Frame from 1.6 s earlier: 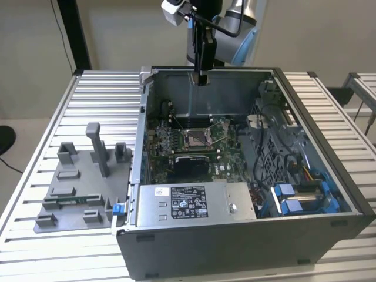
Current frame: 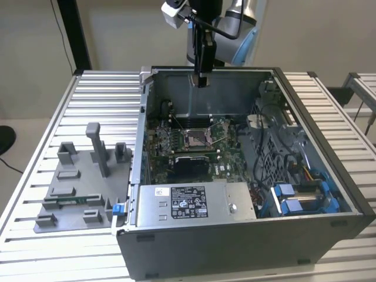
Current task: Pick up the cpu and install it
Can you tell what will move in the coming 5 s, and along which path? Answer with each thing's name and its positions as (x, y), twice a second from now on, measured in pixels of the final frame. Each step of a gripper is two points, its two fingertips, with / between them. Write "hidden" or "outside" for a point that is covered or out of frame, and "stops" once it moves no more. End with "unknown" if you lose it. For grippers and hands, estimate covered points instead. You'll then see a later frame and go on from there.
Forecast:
square silver CPU: (201, 80) (201, 81) (200, 82) (200, 83) (200, 84) (200, 88) (200, 91) (200, 94) (200, 97) (200, 100) (200, 103)
gripper: (183, 73)/(183, 73) (183, 75)/(183, 75) (183, 75)/(183, 75) (183, 75)/(183, 75) (183, 76)/(183, 76) (183, 79)/(183, 79) (184, 82)/(184, 82) (184, 84)/(184, 84) (184, 86)/(184, 86) (184, 89)/(184, 89) (184, 91)/(184, 91)

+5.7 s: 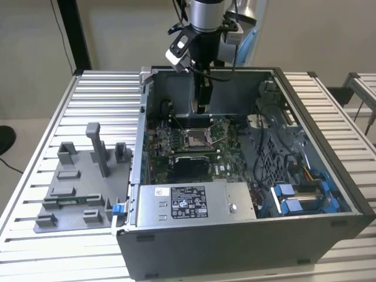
square silver CPU: (199, 107) (199, 110) (199, 113) (199, 116) (198, 118) (198, 120) (198, 123) (197, 125) (197, 127) (197, 129) (197, 130)
gripper: (184, 94)/(184, 94) (184, 97)/(184, 97) (184, 100)/(184, 100) (184, 102)/(184, 102) (184, 103)/(184, 103) (184, 105)/(184, 105) (184, 107)/(184, 107) (184, 110)/(184, 110) (183, 111)/(183, 111) (183, 114)/(183, 114) (183, 115)/(183, 115)

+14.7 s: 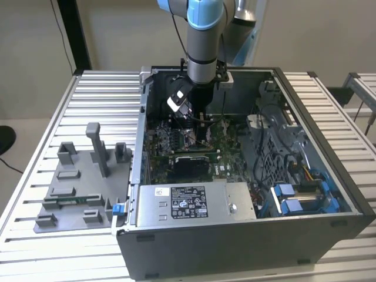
gripper: (183, 122)/(183, 122) (183, 122)/(183, 122) (184, 122)/(184, 122) (184, 122)/(184, 122) (184, 122)/(184, 122) (184, 122)/(184, 122) (184, 122)/(184, 122) (184, 122)/(184, 122) (184, 122)/(184, 122) (185, 130)/(183, 109) (185, 127)/(183, 106)

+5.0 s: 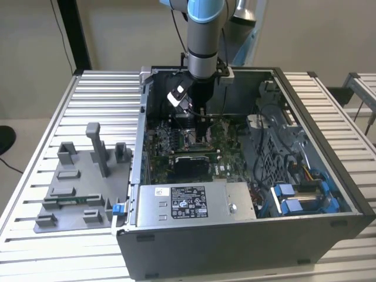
gripper: (185, 127)/(183, 106) (185, 126)/(183, 105) (185, 123)/(183, 102) (185, 119)/(184, 98) (186, 114)/(184, 93) (186, 114)/(184, 92) (185, 106)/(185, 106) (185, 106)/(185, 106) (185, 106)/(185, 106) (185, 106)/(185, 106) (188, 106)/(188, 106)

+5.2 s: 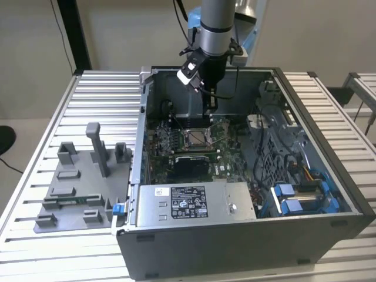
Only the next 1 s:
gripper: (190, 106)/(190, 106) (196, 106)/(196, 106) (203, 107)/(203, 107)

